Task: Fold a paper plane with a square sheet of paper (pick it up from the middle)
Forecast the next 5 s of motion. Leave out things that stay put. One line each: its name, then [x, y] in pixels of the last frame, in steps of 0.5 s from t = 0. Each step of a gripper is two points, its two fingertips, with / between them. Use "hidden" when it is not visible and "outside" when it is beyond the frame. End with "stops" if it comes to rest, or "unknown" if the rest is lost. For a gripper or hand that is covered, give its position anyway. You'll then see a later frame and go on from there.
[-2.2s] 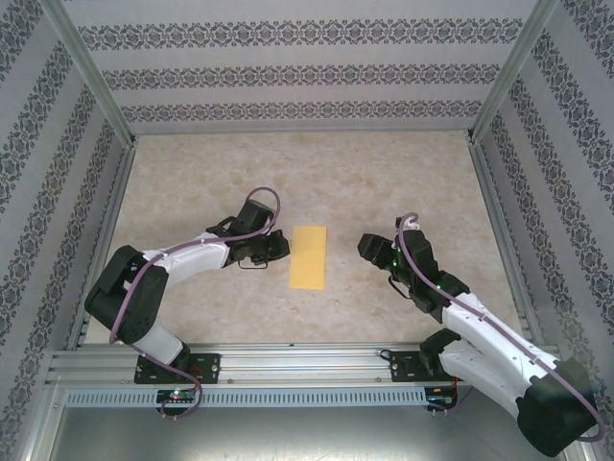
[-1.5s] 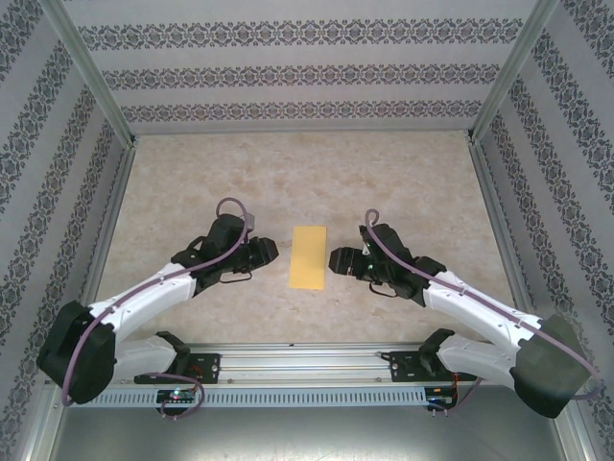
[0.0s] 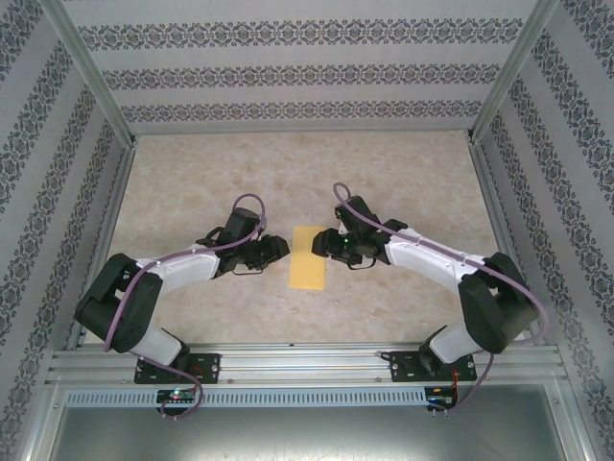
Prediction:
robot's left gripper: [280, 256]/[288, 251] [282, 256]/[291, 251] [284, 257]/[292, 252] [286, 258]/[295, 253] [291, 259]/[299, 254] stops
robot's right gripper: [316, 250]/[332, 255] [312, 251]/[327, 256] [310, 254]/[324, 259] [312, 255]/[325, 261] [313, 255]/[325, 261] [313, 255]/[325, 261] [312, 254]/[325, 260] [310, 259]/[324, 257] [294, 285]/[306, 270] [291, 280]/[298, 271] [296, 271]/[296, 271]

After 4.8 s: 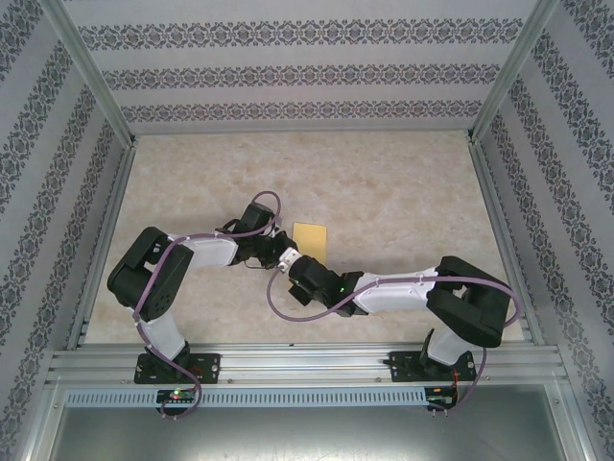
robot's left gripper: [297, 256]/[299, 255] [283, 251]/[295, 245] [260, 260]/[275, 253] [258, 273]/[270, 268] [267, 265]/[286, 252] [295, 251]/[307, 238] [302, 248]/[304, 246] [303, 246]/[305, 245] [306, 244]/[308, 243] [300, 256]/[305, 252] [269, 249]/[283, 240]
robot's right gripper: [295, 275]/[296, 275] [299, 267]/[299, 267] [307, 264]/[307, 264] [305, 267]/[305, 267] [302, 265]/[303, 265] [306, 268]/[306, 268] [307, 273]/[316, 264] [300, 284]/[314, 264] [300, 273]/[307, 265] [304, 273]/[305, 273] [302, 271]/[302, 271]

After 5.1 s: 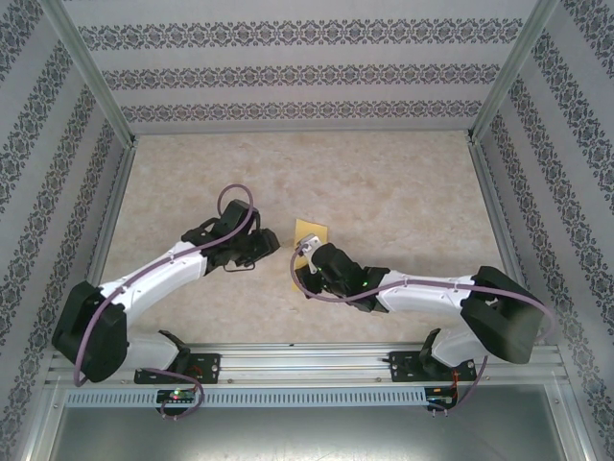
yellow paper sheet: [309, 255] [303, 251] [304, 251] [307, 253] [310, 255] [309, 250] [307, 246] [299, 203] [272, 255] [272, 261] [272, 264]
robot's left gripper: [263, 252]/[276, 245] [252, 257]/[273, 242] [289, 251]/[302, 239] [307, 248]/[308, 246] [308, 246]/[309, 245] [309, 245]/[310, 244] [279, 246]/[299, 233] [213, 241]/[237, 227] [221, 259]/[234, 251] [246, 271]/[250, 268] [260, 283]/[262, 282]
robot's right gripper: [299, 270]/[299, 270] [282, 261]/[282, 261] [293, 268]/[294, 268] [309, 274]/[317, 267] [298, 288]/[315, 272] [307, 280]/[311, 276] [313, 266]/[314, 265] [307, 215]/[307, 214] [285, 257]/[286, 257] [265, 272]/[265, 271] [271, 284]/[272, 284]

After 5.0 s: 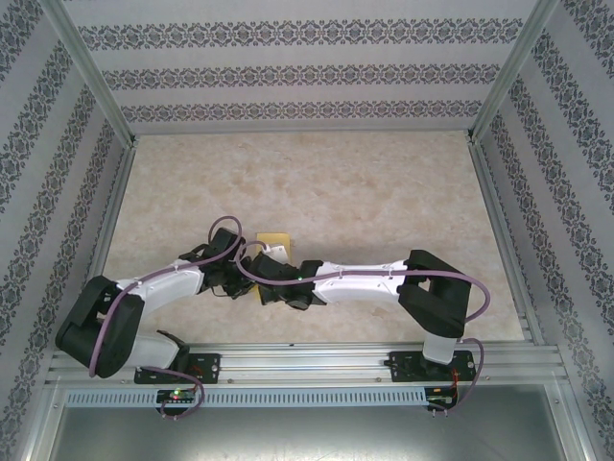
robot's left gripper: [260, 283]/[262, 281] [261, 284]/[262, 283] [259, 282]/[260, 281] [259, 280]/[260, 279] [258, 278]/[259, 277] [258, 277]/[258, 277] [258, 277]/[258, 277] [258, 277]/[258, 277] [258, 277]/[259, 277] [258, 268]/[259, 268] [275, 255]/[276, 255]
robot's right gripper: [271, 284]/[271, 283] [276, 282]/[277, 282] [283, 274]/[283, 274] [289, 272]/[289, 271] [287, 269]/[287, 269] stops

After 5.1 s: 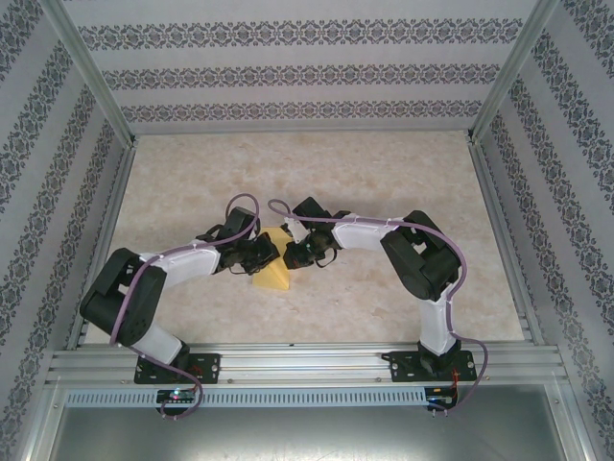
robot's right gripper: [288, 266]/[288, 266] [288, 266]/[288, 266] [286, 261]/[293, 260] [282, 267]/[283, 267] [277, 278]/[277, 278] [278, 283]/[279, 283] [279, 284]/[280, 284] [285, 289]/[285, 289] [281, 280]/[282, 280] [283, 283]/[283, 283] [290, 291]/[291, 291]

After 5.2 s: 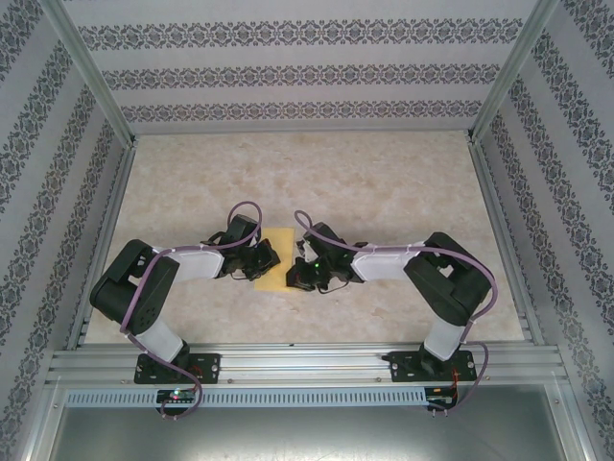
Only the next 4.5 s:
robot's left gripper: [278, 264]/[278, 263] [277, 264]/[278, 264] [276, 269]/[277, 268] [277, 270]/[277, 270] [267, 265]/[268, 264] [264, 262]/[264, 262] [252, 253]/[252, 252] [259, 251]/[260, 250] [268, 264]/[268, 263] [263, 260]/[263, 259]

